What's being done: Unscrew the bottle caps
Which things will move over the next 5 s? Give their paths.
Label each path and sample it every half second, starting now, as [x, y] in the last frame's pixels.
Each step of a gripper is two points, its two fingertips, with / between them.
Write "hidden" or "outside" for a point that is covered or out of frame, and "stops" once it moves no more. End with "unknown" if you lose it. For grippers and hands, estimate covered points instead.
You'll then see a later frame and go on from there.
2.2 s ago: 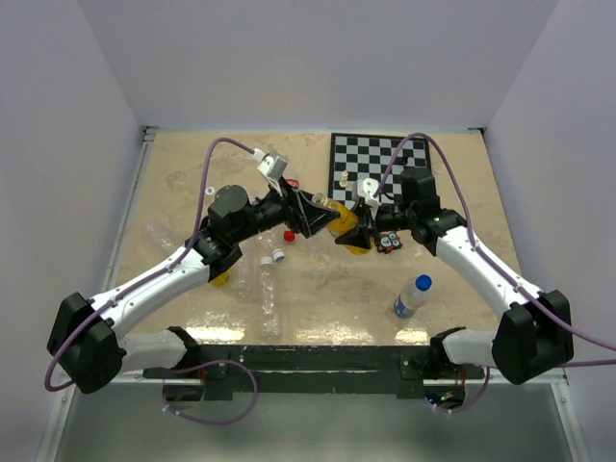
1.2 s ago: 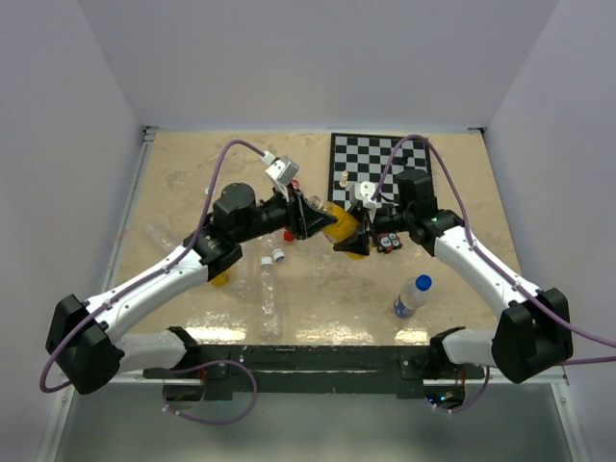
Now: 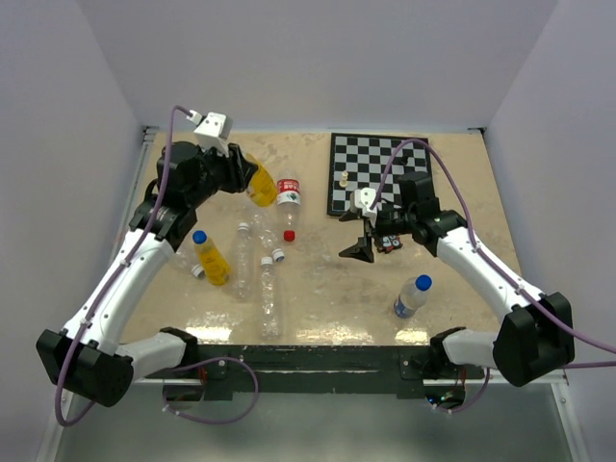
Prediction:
uncapped yellow juice bottle: [256, 180] [240, 169] [229, 162] [222, 159] stops
left gripper: [258, 168]/[246, 164] [242, 157]/[230, 155] [232, 149]/[220, 149] [226, 145]/[213, 146] [227, 146]/[210, 147] [226, 135]/[198, 136] [241, 158]/[212, 153] [257, 180]/[227, 169] [280, 203]/[251, 186] [307, 228]/[279, 206] [328, 247]/[302, 223]

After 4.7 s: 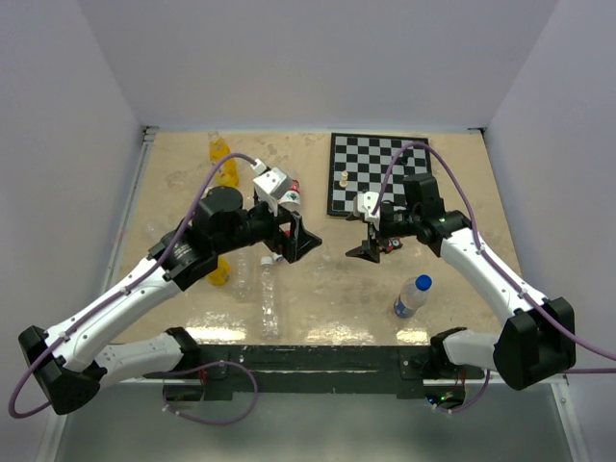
clear bottle with blue cap: [411, 297] [411, 297] [411, 297] [411, 297] [411, 297] [411, 297] [411, 297] [411, 297] [396, 286] [358, 251] [337, 236]
left gripper: [321, 241]/[295, 218] [334, 254]/[310, 229] [350, 271]/[328, 244] [370, 287]/[350, 259] [390, 296]/[374, 268] [415, 303]/[404, 275] [429, 303]/[415, 280] [430, 304]/[416, 283] [409, 292]/[396, 276] [369, 257]/[353, 243] [348, 240]/[333, 228]
right gripper: [346, 254]/[346, 218] [346, 254]/[346, 218] [346, 254]/[346, 218] [346, 252]/[346, 217] [346, 241]/[347, 208] [345, 220]/[358, 190] [345, 219]/[359, 190] [346, 217]/[363, 189] [345, 219]/[360, 190] [344, 222]/[357, 193] [342, 234]/[351, 202]

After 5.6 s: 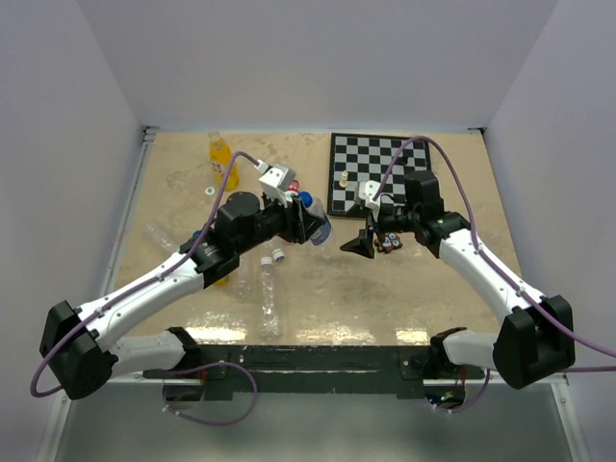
clear bottle with blue cap: [315, 219] [326, 224] [333, 230] [331, 234] [334, 239] [334, 240] stops
left gripper: [325, 222]/[312, 211] [336, 226]/[322, 215] [341, 234]/[327, 222] [337, 240]/[323, 224] [319, 235]/[294, 208] [303, 236]/[276, 206] [299, 239]/[274, 201] [304, 239]/[282, 197] [305, 242]/[286, 198] [312, 246]/[299, 200] [317, 242]/[311, 200]
right gripper: [340, 248]/[344, 213] [334, 244]/[338, 211] [326, 258]/[330, 220] [323, 255]/[335, 229] [328, 258]/[338, 234] [332, 258]/[339, 235] stops

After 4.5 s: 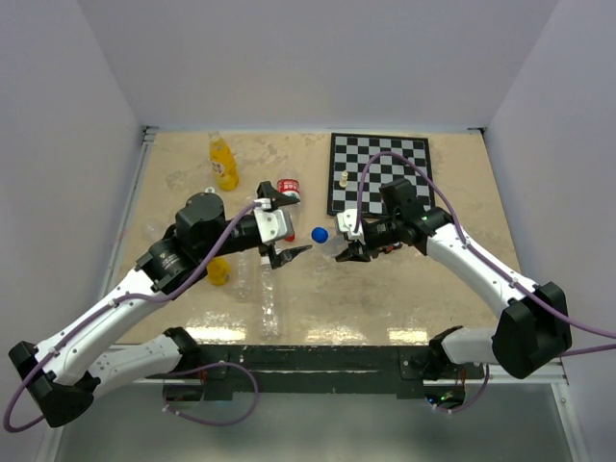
left gripper: [312, 246]/[299, 200] [318, 242]/[312, 200] [322, 244]/[320, 220] [321, 240]/[319, 225] [309, 233]/[303, 223] [304, 234]/[284, 215] [299, 241]/[273, 211] [296, 247]/[271, 211] [297, 253]/[276, 213] [300, 258]/[281, 217] [300, 259]/[283, 218]

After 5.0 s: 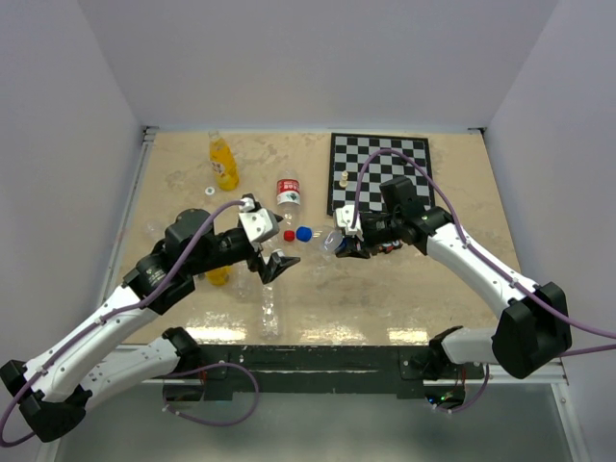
left gripper: [300, 259]/[283, 218] [305, 262]/[293, 219] [309, 261]/[301, 220] [311, 253]/[306, 223] [310, 246]/[307, 230] [311, 246]/[309, 233] [311, 246]/[305, 234] [308, 245]/[301, 235] [311, 250]/[289, 224] [299, 250]/[277, 217] [292, 254]/[271, 216]

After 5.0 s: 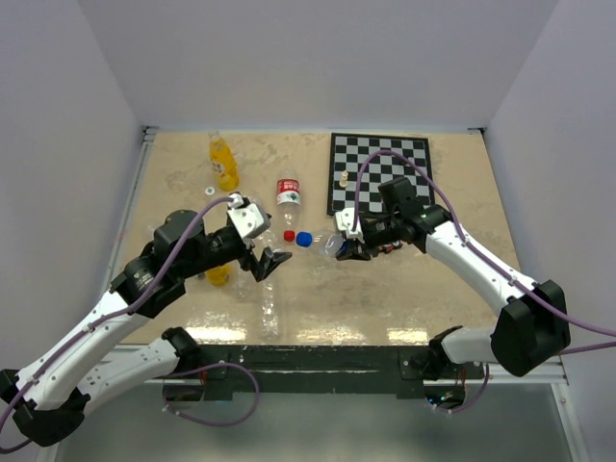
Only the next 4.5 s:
left gripper: [292, 254]/[271, 216] [289, 259]/[271, 217] [288, 262]/[272, 219] [288, 264]/[273, 222] [288, 271]/[276, 226] [290, 271]/[279, 227] [290, 272]/[281, 228] stops

